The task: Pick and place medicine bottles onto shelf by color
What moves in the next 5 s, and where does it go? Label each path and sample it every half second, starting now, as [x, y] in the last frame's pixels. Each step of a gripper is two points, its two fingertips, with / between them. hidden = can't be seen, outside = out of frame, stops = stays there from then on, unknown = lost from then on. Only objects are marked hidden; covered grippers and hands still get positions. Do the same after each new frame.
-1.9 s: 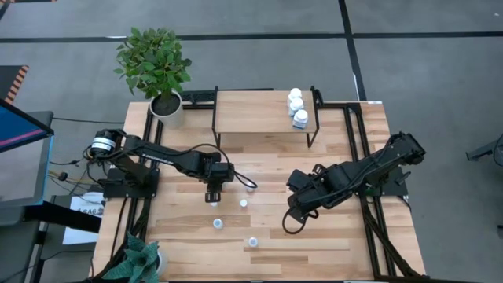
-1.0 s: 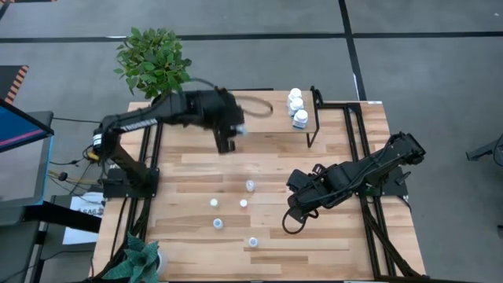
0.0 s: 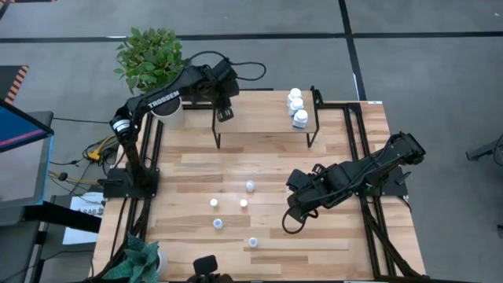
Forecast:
robot's left gripper: [227, 101]/[229, 105] [227, 99]/[228, 104] [226, 98]/[229, 106] [229, 96]/[232, 104] [230, 131]/[231, 140] [229, 165]/[230, 175] [226, 177]/[227, 187] [219, 173]/[219, 183] [210, 186]/[212, 194] [207, 195]/[208, 206] [211, 195]/[212, 209]
robot's right gripper: [295, 199]/[302, 188] [295, 199]/[302, 188] [295, 199]/[302, 188] [295, 199]/[302, 188] [294, 200]/[301, 189] [311, 204]/[313, 191] [331, 220]/[334, 207] [318, 224]/[320, 210] stops

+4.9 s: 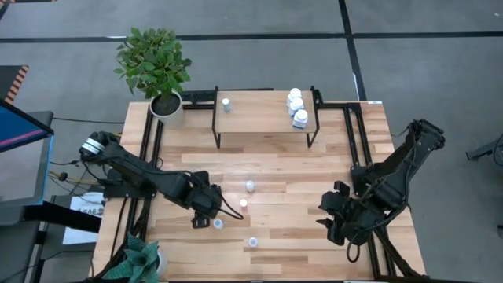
robot's left gripper: [211, 194]/[211, 209] [214, 195]/[214, 209] [216, 195]/[216, 209] [218, 196]/[217, 208] [218, 196]/[218, 208] [217, 198]/[217, 209] [217, 201]/[217, 206] [218, 183]/[219, 188] [231, 129]/[234, 133] [224, 113]/[227, 116] [224, 112]/[227, 115]

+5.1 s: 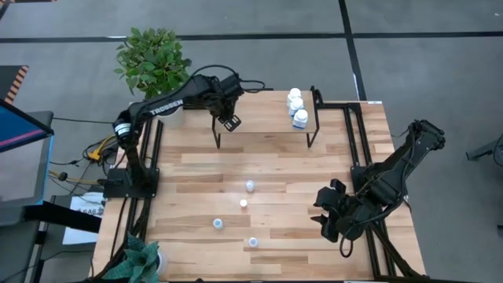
robot's left gripper: [224, 113]/[226, 116] [223, 111]/[229, 118] [225, 107]/[232, 113] [232, 160]/[234, 169] [241, 195]/[242, 206] [238, 203]/[239, 216] [238, 193]/[240, 208] [242, 193]/[243, 209] [245, 195]/[244, 210] [246, 198]/[246, 210] [246, 202]/[247, 208]

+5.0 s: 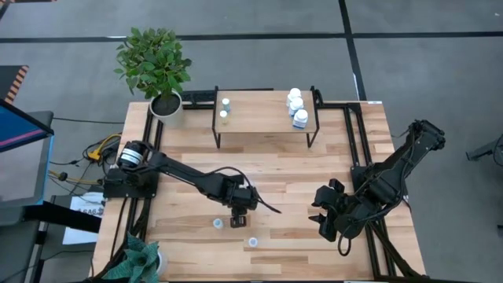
robot's left gripper: [246, 202]/[247, 208] [250, 175]/[251, 180] [250, 123]/[252, 128] [237, 92]/[240, 96] [228, 85]/[231, 89] [230, 88]/[233, 91] [226, 88]/[230, 91] [227, 90]/[230, 92] [227, 90]/[231, 93] [227, 90]/[232, 94] [228, 78]/[235, 83]

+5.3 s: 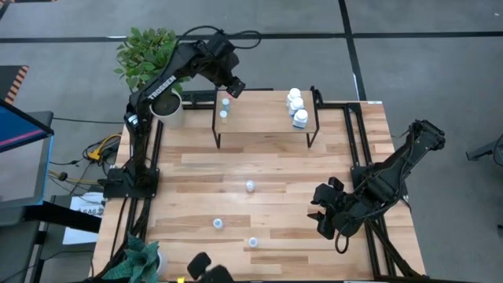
robot's left gripper: [232, 83]/[239, 88] [234, 120]/[239, 127] [240, 153]/[241, 163] [245, 173]/[246, 183] [247, 176]/[247, 189] [252, 173]/[251, 189] [251, 179]/[250, 194] [253, 180]/[253, 192] [252, 179]/[251, 192] [252, 180]/[251, 191] [255, 180]/[255, 185]

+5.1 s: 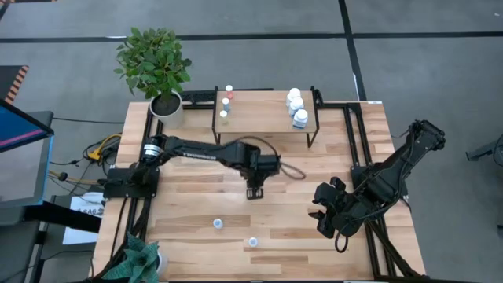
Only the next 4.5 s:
robot's left gripper: [258, 175]/[259, 181] [267, 130]/[269, 136] [254, 100]/[257, 105] [251, 102]/[254, 107] [252, 103]/[255, 108] [253, 106]/[256, 112] [253, 109]/[256, 118] [257, 103]/[261, 114] [259, 111]/[262, 124] [242, 161]/[242, 175]

